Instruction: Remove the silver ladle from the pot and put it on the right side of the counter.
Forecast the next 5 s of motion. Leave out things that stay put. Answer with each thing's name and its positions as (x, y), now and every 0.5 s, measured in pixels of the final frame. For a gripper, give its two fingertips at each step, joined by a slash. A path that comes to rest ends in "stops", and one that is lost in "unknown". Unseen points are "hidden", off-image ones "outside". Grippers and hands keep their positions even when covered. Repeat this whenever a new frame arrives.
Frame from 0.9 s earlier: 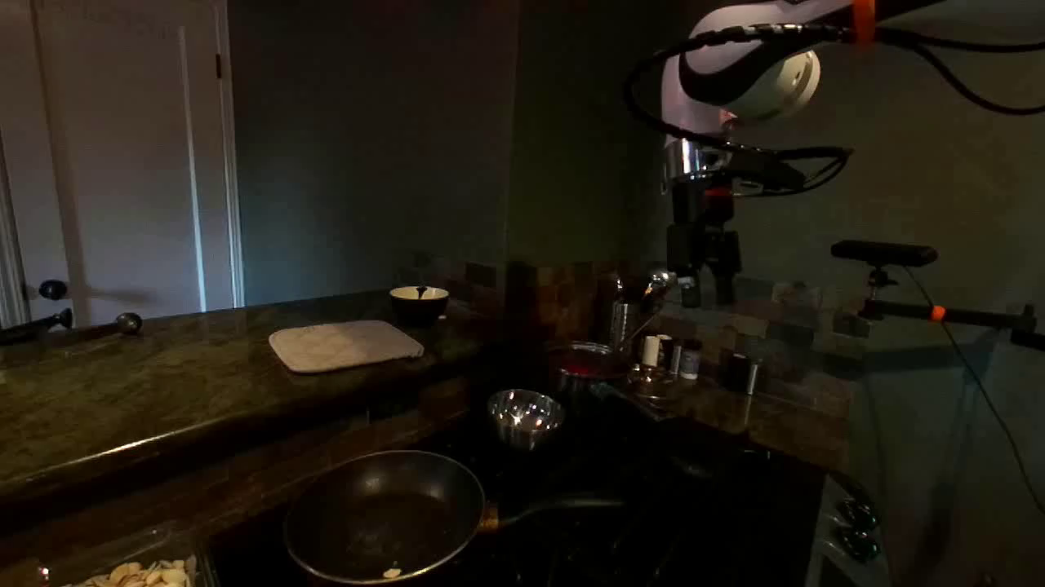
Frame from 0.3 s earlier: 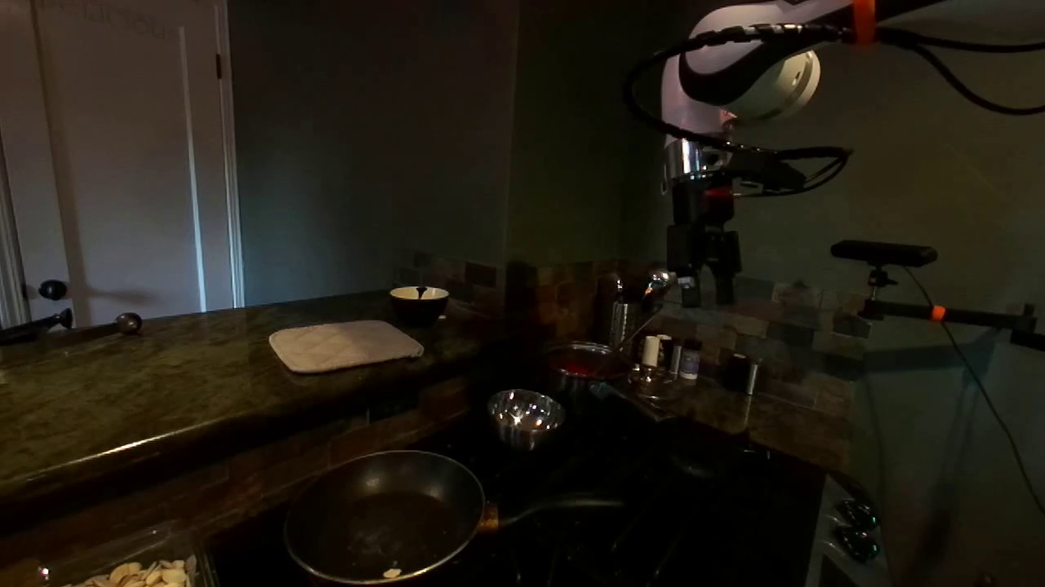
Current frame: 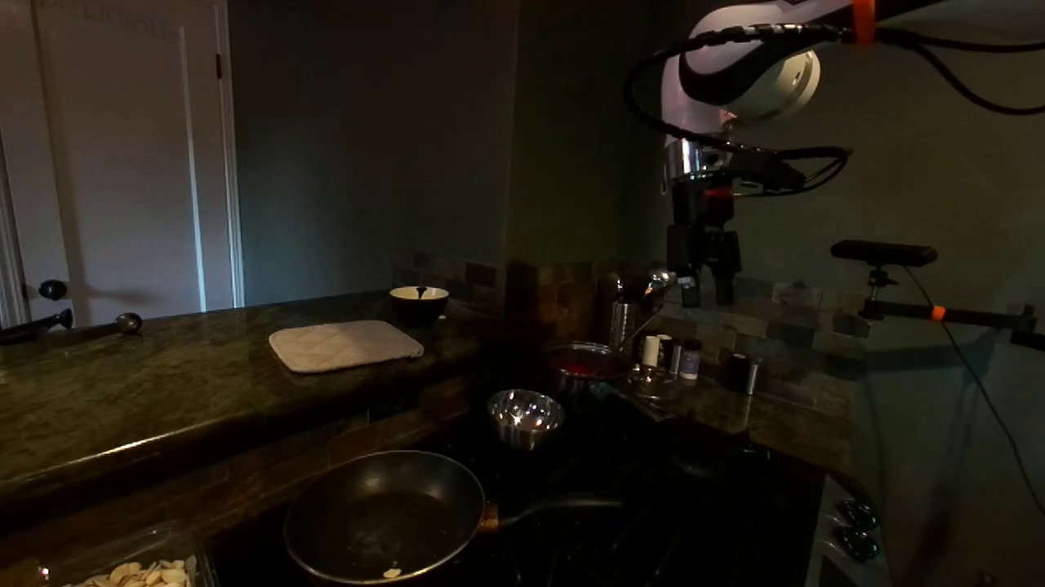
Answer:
gripper: (726, 306)/(695, 309) (719, 306)/(687, 308) (671, 290)/(622, 287) (678, 275)/(626, 266) (677, 275)/(625, 265) (677, 275)/(625, 265) (674, 274)/(619, 266) (663, 295)/(615, 286) (641, 328)/(603, 317) (625, 348)/(589, 333) (624, 356)/(595, 345)

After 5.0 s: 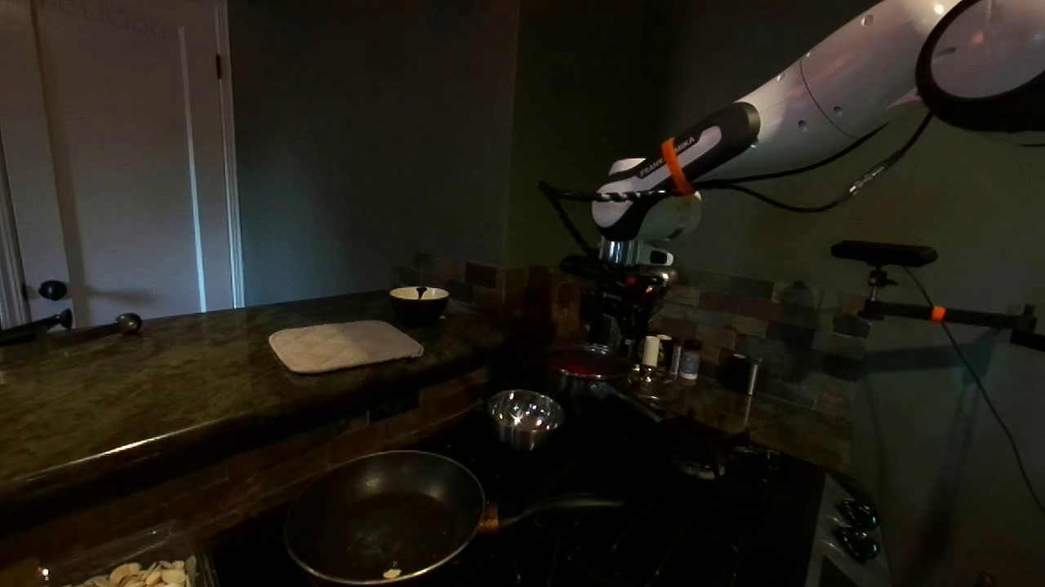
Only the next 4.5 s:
silver ladle: (617, 347) (617, 347) (617, 347) (616, 347) (614, 347) (608, 335) (608, 323) (625, 310) (663, 304) (662, 303)
gripper: (624, 356)/(595, 345) (621, 358)/(597, 349) (610, 366)/(589, 357) (607, 369)/(598, 365) (604, 367)/(600, 365) (606, 352)/(602, 351) (610, 329)/(605, 327) (634, 319)/(630, 317) (663, 311)/(660, 310) (653, 311)/(652, 309)

